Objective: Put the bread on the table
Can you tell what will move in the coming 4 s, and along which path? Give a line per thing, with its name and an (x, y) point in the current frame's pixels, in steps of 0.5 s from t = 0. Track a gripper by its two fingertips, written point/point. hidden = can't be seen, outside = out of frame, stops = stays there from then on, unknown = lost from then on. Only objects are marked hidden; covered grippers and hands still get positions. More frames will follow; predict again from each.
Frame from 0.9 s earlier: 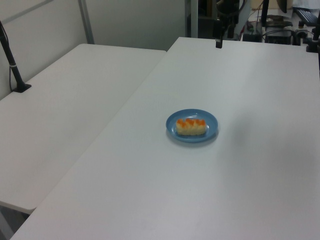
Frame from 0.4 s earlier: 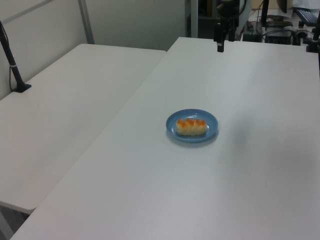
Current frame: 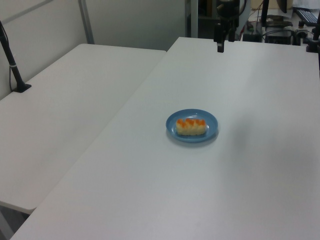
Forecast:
bread loaf: (191, 127) (191, 127) (191, 127) (191, 127) (190, 125) (192, 108) (216, 89) (232, 97) (244, 104)
robot gripper: (221, 52)/(231, 41) (220, 55)/(230, 44) (204, 87)/(211, 74) (191, 128)/(195, 112) (189, 133)/(191, 123) (191, 114)/(193, 105) (215, 94)/(216, 85) (229, 98)/(231, 86) (238, 101)/(242, 88)

